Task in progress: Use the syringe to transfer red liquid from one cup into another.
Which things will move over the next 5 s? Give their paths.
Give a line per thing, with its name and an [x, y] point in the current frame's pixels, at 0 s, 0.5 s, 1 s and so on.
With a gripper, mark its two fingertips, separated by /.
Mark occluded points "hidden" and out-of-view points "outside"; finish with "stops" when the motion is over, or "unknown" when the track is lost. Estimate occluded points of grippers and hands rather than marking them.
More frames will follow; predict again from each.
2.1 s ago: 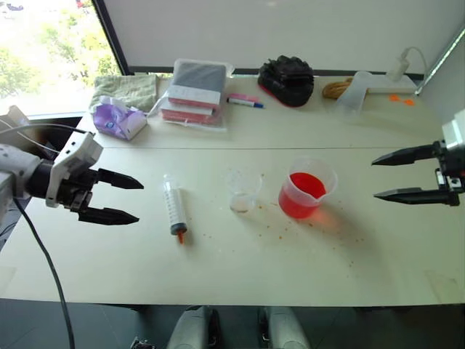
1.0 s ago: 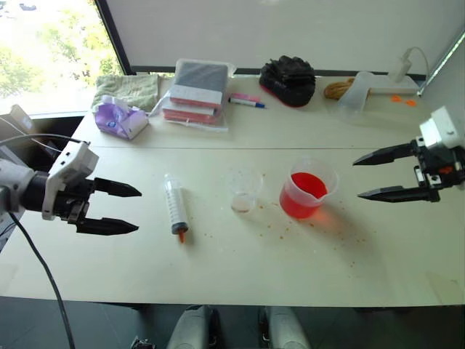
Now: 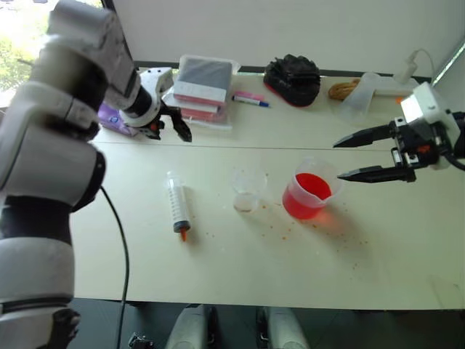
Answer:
clear syringe with orange tip: [178, 206] [179, 205] [180, 204] [180, 204] [181, 198] [186, 167] [191, 136] [228, 107] [297, 102] [350, 112] [347, 125]
left gripper: [158, 139]/[190, 142] [154, 169]/[191, 163] [143, 195]/[180, 187] [152, 204]/[185, 197] [161, 202]/[190, 196] [175, 166]/[197, 165] [190, 130]/[203, 133] [232, 103]/[242, 108] [302, 107]/[315, 112] [354, 115]/[367, 128] [354, 122]/[360, 142]
right gripper: [333, 147]/[337, 177] [328, 144]/[332, 174] [324, 144]/[328, 173] [326, 143]/[329, 173] [334, 135]/[335, 167] [338, 132]/[336, 163] [343, 129]/[337, 159] [358, 128]/[346, 155] [383, 118]/[362, 142] [405, 109]/[377, 130] [412, 107]/[381, 123]

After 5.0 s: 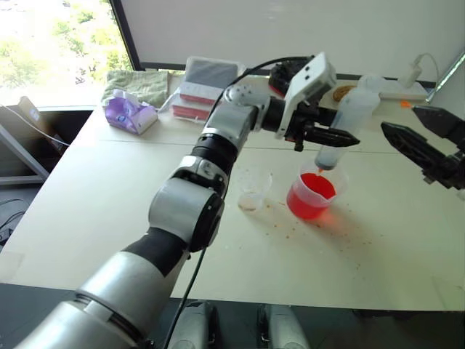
clear syringe with orange tip: [347, 125] [338, 141] [331, 154] [329, 156] [330, 156] [330, 157] [328, 159] [327, 157] [329, 154] stops
left gripper: [354, 122]/[360, 142] [345, 140]/[351, 158] [339, 153]/[343, 171] [337, 155]/[341, 172] [338, 154]/[342, 172] [338, 156]/[342, 174] [337, 158]/[340, 176] [335, 157]/[339, 174] [335, 155]/[340, 172] [334, 156]/[339, 173] [335, 159]/[340, 177]
right gripper: [412, 107]/[381, 123] [404, 109]/[371, 120] [392, 111]/[357, 118] [376, 120]/[342, 127] [361, 127]/[328, 134] [354, 123]/[332, 127] [343, 124]/[334, 125] [341, 120]/[333, 122] [343, 112]/[334, 114] [345, 107]/[336, 110] [352, 102]/[338, 106]

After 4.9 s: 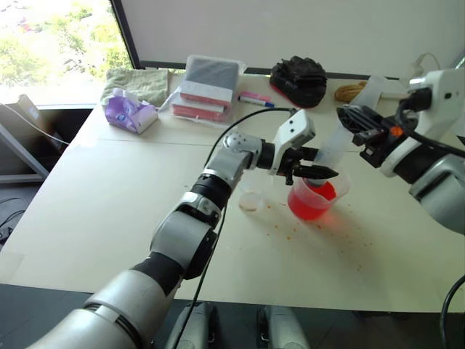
clear syringe with orange tip: [329, 152] [339, 161] [345, 142] [312, 133] [280, 124] [266, 130] [267, 136] [267, 136] [265, 137] [264, 139] [265, 142]
left gripper: [333, 157]/[339, 174] [340, 167]/[344, 185] [346, 151]/[352, 168] [314, 142]/[321, 157] [282, 133]/[291, 147] [269, 136]/[278, 150] [271, 141]/[278, 156] [270, 141]/[278, 156] [269, 141]/[276, 156] [268, 143]/[275, 158] [269, 145]/[276, 160]
right gripper: [345, 105]/[336, 108] [381, 89]/[345, 96] [404, 72]/[370, 73] [397, 73]/[364, 73] [389, 74]/[359, 74] [369, 70]/[340, 70] [329, 76]/[302, 79] [293, 90]/[273, 97] [280, 90]/[269, 95] [277, 93]/[266, 98] [277, 98]/[265, 103]

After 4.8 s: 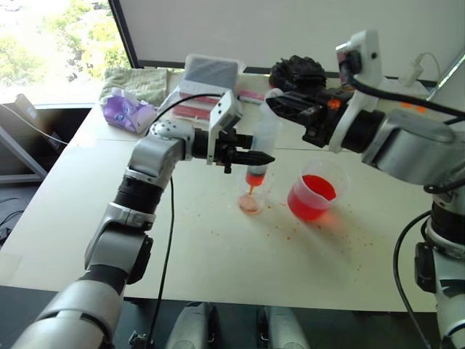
clear syringe with orange tip: [264, 141] [265, 143] [265, 144] [264, 144] [263, 124] [260, 100] [240, 92] [210, 135] [199, 167] [199, 191] [195, 190]
left gripper: [268, 145]/[275, 159] [270, 145]/[277, 160] [270, 144]/[277, 158] [270, 142]/[278, 157] [269, 122]/[278, 134] [266, 98]/[278, 106] [244, 88]/[257, 92] [213, 130]/[224, 134] [197, 160]/[212, 163] [193, 182]/[213, 185] [181, 174]/[208, 174]
right gripper: [277, 95]/[265, 100] [277, 103]/[266, 108] [276, 105]/[266, 110] [276, 107]/[265, 112] [296, 105]/[282, 112] [320, 102]/[304, 113] [329, 103]/[311, 113] [324, 108]/[307, 119] [322, 111]/[305, 121] stops

